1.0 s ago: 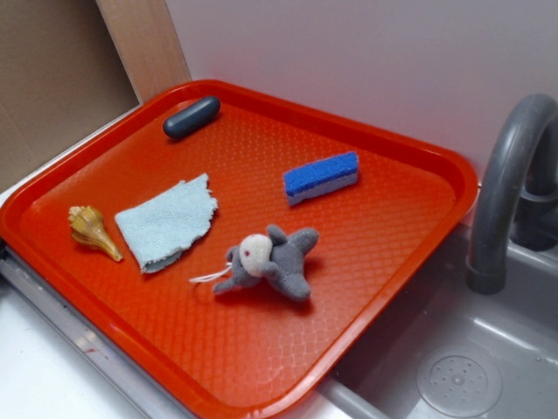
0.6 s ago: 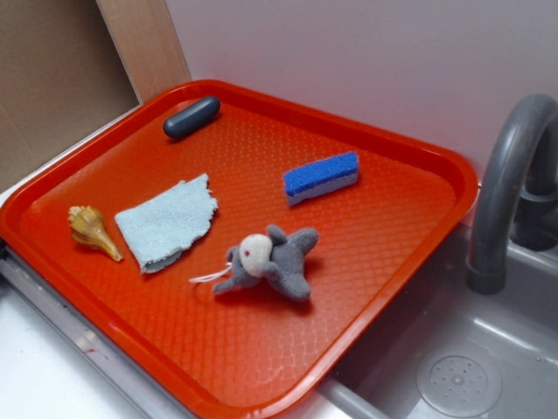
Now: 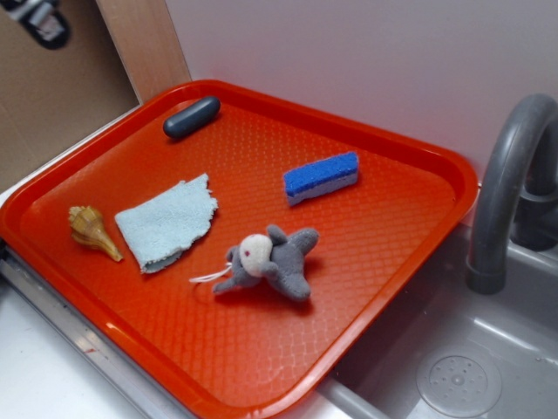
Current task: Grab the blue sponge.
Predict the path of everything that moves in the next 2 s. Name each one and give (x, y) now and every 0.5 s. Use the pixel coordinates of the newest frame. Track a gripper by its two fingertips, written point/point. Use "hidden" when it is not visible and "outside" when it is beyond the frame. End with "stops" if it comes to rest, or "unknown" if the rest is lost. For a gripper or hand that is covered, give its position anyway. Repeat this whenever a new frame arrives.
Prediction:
robot's right gripper: (36, 16)/(59, 34) (200, 67)/(221, 91) (297, 134)/(322, 172) (303, 162)/(332, 196) (320, 170)/(339, 195)

